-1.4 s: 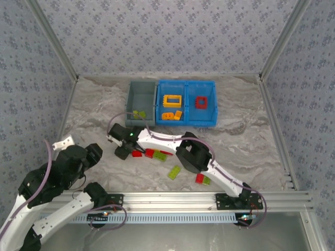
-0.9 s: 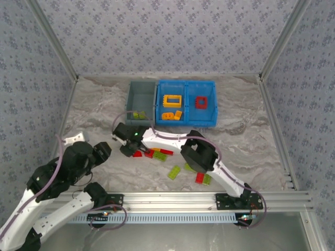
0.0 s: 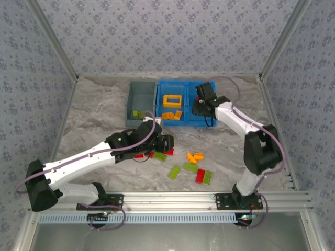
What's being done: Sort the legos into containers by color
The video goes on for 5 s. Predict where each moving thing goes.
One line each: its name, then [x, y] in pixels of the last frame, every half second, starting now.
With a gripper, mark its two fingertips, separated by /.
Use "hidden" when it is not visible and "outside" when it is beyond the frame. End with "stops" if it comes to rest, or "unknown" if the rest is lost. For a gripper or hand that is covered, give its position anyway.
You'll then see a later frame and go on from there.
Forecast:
long green lego brick: [160, 156] [160, 156] [160, 156] [160, 156] [160, 156] hidden hidden hidden hidden hidden [140, 116]
robot's left gripper: [162, 141]/[171, 141] [174, 136]/[184, 138] [192, 126]/[203, 130] [179, 129]/[191, 133] [152, 141]/[163, 142] [155, 163]/[167, 159] [157, 164]/[169, 157] [157, 161]/[167, 155] [156, 159]/[163, 156] [153, 153]/[159, 150] [138, 114]/[142, 111]
robot's right gripper: [196, 109]/[202, 110] [193, 96]/[199, 98] [192, 96]/[199, 98] [194, 89]/[201, 92] [191, 113]/[199, 113] [183, 157]/[191, 153] [184, 155]/[193, 152] [184, 155]/[193, 152] [180, 152]/[189, 148] [181, 150]/[190, 146] [153, 134]/[163, 130]

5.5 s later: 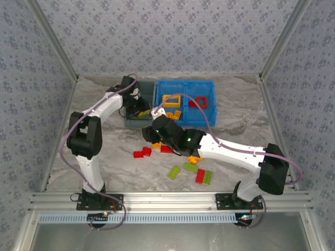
long red lego brick: [167, 150] [167, 150] hidden hidden hidden [167, 150] hidden hidden [196, 110] [193, 115] [193, 115]
robot's left gripper: [144, 113]/[148, 110] [143, 114]/[149, 110] [139, 111]/[147, 107] [132, 148]/[141, 148] [128, 150]/[137, 150] [129, 149]/[138, 149] [139, 146]/[148, 147] [167, 137]/[178, 139] [177, 136]/[188, 138] [173, 136]/[184, 139] [159, 151]/[170, 155]
robot's right gripper: [145, 129]/[155, 125] [148, 127]/[158, 124] [168, 132]/[179, 128] [172, 151]/[184, 142] [165, 153]/[176, 142] [165, 151]/[172, 144] [173, 146]/[178, 142] [199, 112]/[204, 112] [192, 109]/[199, 110] [194, 100]/[202, 101] [196, 124]/[206, 123]

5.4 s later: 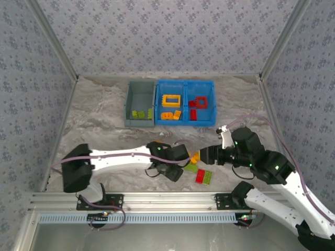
long green lego brick: hidden [174, 172] [174, 172] [165, 148] [155, 124] [146, 100] [151, 103] stops
robot's left gripper: [165, 167]/[175, 174] [169, 170]/[178, 177] [170, 171]/[175, 174] [143, 124]/[149, 124] [142, 98]/[147, 97] [145, 100]/[150, 99] [141, 102]/[149, 99] [146, 117]/[157, 117] [133, 153]/[142, 155] stops
robot's right gripper: [198, 153]/[208, 151] [203, 156]/[212, 155] [202, 155]/[211, 154] [178, 143]/[187, 141] [144, 124]/[156, 119] [143, 122]/[155, 117] [151, 122]/[163, 117] [166, 142]/[179, 134] [159, 151]/[168, 139] [157, 149]/[163, 140] [161, 147]/[165, 142]

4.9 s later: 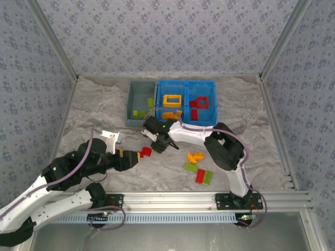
robot's left gripper: [130, 153]/[140, 155] [144, 140]/[155, 141] [149, 133]/[161, 134] [150, 133]/[163, 134] [142, 132]/[155, 134] [159, 145]/[171, 146] [161, 152]/[173, 151] [178, 162]/[189, 156] [183, 160]/[191, 154] [186, 158]/[191, 155] [187, 155]/[189, 153]
robot's right gripper: [158, 148]/[162, 143] [171, 113]/[178, 111] [166, 106]/[172, 105] [164, 108]/[173, 107] [170, 99]/[180, 97] [193, 142]/[205, 140] [201, 146]/[213, 145] [203, 148]/[215, 146] stops

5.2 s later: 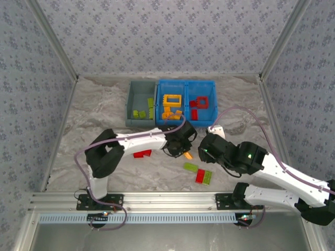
curved orange lego brick: [187, 154] [176, 123] [175, 109] [175, 108] [173, 110] stops
small red lego brick: [147, 151] [147, 151] [147, 151] [147, 151] [147, 151] [147, 151] hidden hidden hidden hidden [204, 118]
robot's left gripper: [183, 151]/[185, 150] [166, 110]/[169, 109] [173, 103]/[175, 102] [168, 104]/[174, 103] [162, 100]/[172, 97] [133, 128]/[146, 126] [108, 148]/[121, 147] [105, 151]/[117, 149] [109, 151]/[121, 150] [149, 143]/[160, 143] [179, 145]/[191, 150]
robot's right gripper: [203, 149]/[214, 147] [191, 136]/[202, 134] [181, 126]/[192, 124] [178, 123]/[190, 120] [185, 126]/[198, 124] [175, 142]/[189, 138] [149, 162]/[160, 151] [147, 155]/[155, 147] [149, 152]/[153, 147] [190, 120]/[196, 118] [201, 113]/[208, 113]

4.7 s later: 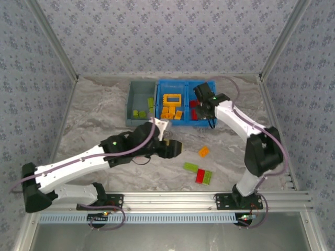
rounded orange lego brick: [204, 152] [204, 152] [204, 152] [204, 152] hidden hidden hidden hidden hidden [178, 108] [178, 107]
robot's left gripper: [168, 143]/[180, 146] [179, 145]/[191, 150] [178, 144]/[191, 150] [185, 149]/[198, 157] [201, 147]/[212, 157] [200, 150]/[207, 156] [192, 146]/[197, 150] [172, 103]/[178, 103] [174, 105]/[179, 104] [174, 106]/[182, 105] [165, 95]/[172, 94]
robot's right gripper: [201, 114]/[208, 114] [201, 115]/[209, 115] [200, 103]/[211, 104] [218, 119]/[234, 122] [228, 134]/[246, 140] [228, 135]/[244, 141] [219, 137]/[235, 142] [180, 138]/[196, 134] [173, 119]/[190, 115] [173, 118]/[190, 115] [175, 124]/[191, 120]

